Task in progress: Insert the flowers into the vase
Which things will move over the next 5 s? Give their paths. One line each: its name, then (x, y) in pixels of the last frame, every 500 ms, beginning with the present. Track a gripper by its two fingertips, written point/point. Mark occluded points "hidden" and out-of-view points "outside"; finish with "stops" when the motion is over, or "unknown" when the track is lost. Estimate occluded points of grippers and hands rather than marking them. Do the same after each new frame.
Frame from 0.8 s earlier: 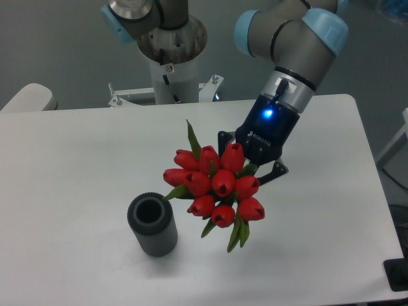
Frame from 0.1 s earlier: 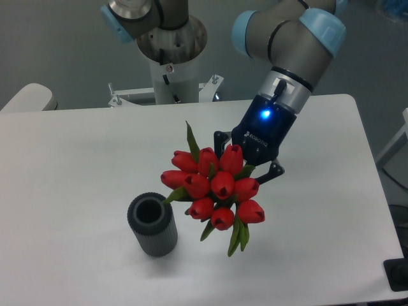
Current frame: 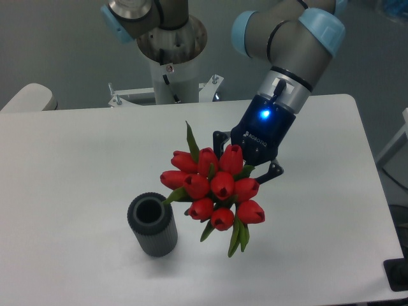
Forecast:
red tulip bouquet: (215, 189) (203, 190) (173, 180) (143, 165) (127, 154) (122, 154) (126, 162) (133, 174) (140, 182) (147, 189) (138, 208)
gripper: (226, 201)/(217, 195) (219, 201)/(209, 195) (176, 203)/(168, 196) (149, 192)/(142, 184) (131, 188)/(125, 180) (129, 187)/(124, 180) (133, 191)/(128, 183) (137, 200)/(132, 193) (144, 206)/(139, 198) (150, 211)/(144, 203) (170, 220)/(146, 187)

